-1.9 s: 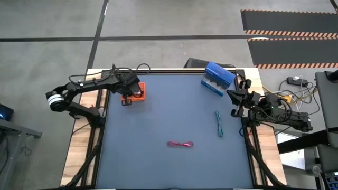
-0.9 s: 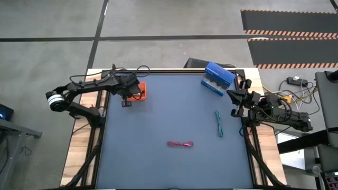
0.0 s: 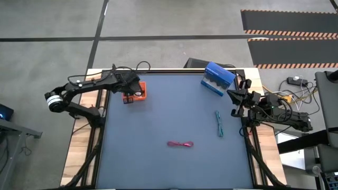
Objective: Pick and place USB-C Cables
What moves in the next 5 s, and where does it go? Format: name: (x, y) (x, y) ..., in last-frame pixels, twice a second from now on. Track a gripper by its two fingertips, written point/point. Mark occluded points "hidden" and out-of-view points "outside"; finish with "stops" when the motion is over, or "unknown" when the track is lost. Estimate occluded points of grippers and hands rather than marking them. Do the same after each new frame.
teal coiled cable: (219, 123) (219, 123) (219, 123) (219, 123) (219, 123) (219, 123) (219, 123) (218, 123) (215, 121) (194, 110) (184, 106)
robot's left gripper: (131, 88)/(131, 90) (141, 82)/(142, 84) (152, 73)/(153, 75) (151, 72)/(153, 75) (151, 73)/(152, 75) (149, 71)/(151, 73) (149, 71)/(151, 73) (150, 71)/(151, 74) (153, 76)/(154, 78) (159, 87)/(160, 90) (162, 91)/(162, 94)
robot's right gripper: (227, 91)/(227, 91) (224, 95)/(224, 95) (212, 102)/(212, 102) (206, 114)/(206, 114) (214, 116)/(214, 116) (220, 123)/(220, 123) (215, 122)/(219, 119) (213, 123)/(215, 121) (211, 119)/(211, 119) (191, 108)/(191, 107) (184, 102)/(184, 101)

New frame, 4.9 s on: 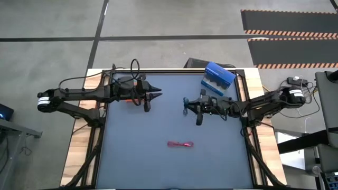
teal coiled cable: (185, 106) (182, 104) (181, 105) (181, 105) (181, 106) (181, 106) (179, 105) (173, 101) (158, 94) (142, 87) (137, 86)
robot's left gripper: (161, 90)/(161, 92) (164, 93)/(165, 96) (168, 100)/(168, 103) (172, 102)/(171, 108) (178, 102)/(177, 109) (182, 104)/(181, 108) (181, 106)/(181, 106) (176, 104)/(176, 104) (154, 95)/(155, 96) (137, 85)/(137, 85) (134, 86)/(134, 86)
robot's right gripper: (186, 103)/(186, 102) (183, 100)/(183, 99) (183, 100)/(183, 100) (183, 102)/(183, 101) (183, 102)/(183, 102) (182, 102)/(182, 101) (182, 103)/(182, 100) (186, 103)/(186, 96) (196, 94)/(198, 88) (196, 89)/(199, 83) (197, 86)/(201, 81)

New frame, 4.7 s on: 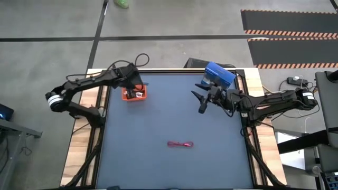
robot's left gripper: (134, 84)/(134, 84) (134, 86)/(134, 87) (134, 86)/(134, 86) (133, 85)/(133, 86) (133, 88)/(133, 89) (134, 90)/(134, 91) (133, 86)/(133, 89) (141, 91)/(141, 92) (143, 92)/(143, 92) (142, 93)/(142, 93) (144, 89)/(144, 89)

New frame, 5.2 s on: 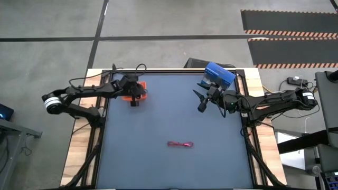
robot's left gripper: (144, 91)/(144, 91) (143, 92)/(143, 92) (141, 90)/(141, 90) (141, 86)/(141, 87) (153, 100)/(153, 100) (163, 119)/(163, 119) (172, 134)/(172, 134) (178, 142)/(178, 142) (183, 140)/(182, 145) (182, 141)/(182, 146) (181, 143)/(181, 146)
robot's right gripper: (197, 87)/(201, 82) (197, 87)/(201, 82) (197, 87)/(201, 82) (197, 87)/(201, 82) (197, 87)/(201, 81) (198, 85)/(202, 79) (199, 92)/(201, 85) (203, 104)/(204, 96) (203, 104)/(204, 96) (203, 105)/(203, 98) (202, 107)/(202, 99)

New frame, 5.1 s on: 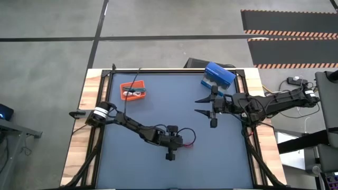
red coiled cable: (180, 145) (178, 142) (163, 121) (145, 92) (136, 86) (135, 88) stops
robot's left gripper: (181, 144)/(181, 145) (178, 142)/(178, 142) (165, 123)/(165, 123) (146, 94)/(147, 94) (137, 85)/(137, 85) (135, 87)/(135, 88) (133, 90)/(133, 90) (132, 87)/(134, 89) (141, 87)/(144, 89) (155, 115)/(154, 119) (141, 109)/(141, 110)
robot's right gripper: (202, 107)/(202, 100) (201, 108)/(201, 101) (204, 108)/(204, 101) (205, 108)/(205, 101) (205, 108)/(205, 101) (205, 108)/(205, 101) (205, 108)/(205, 101) (205, 108)/(205, 101) (205, 108)/(205, 101) (206, 109)/(206, 102) (215, 106)/(216, 99)

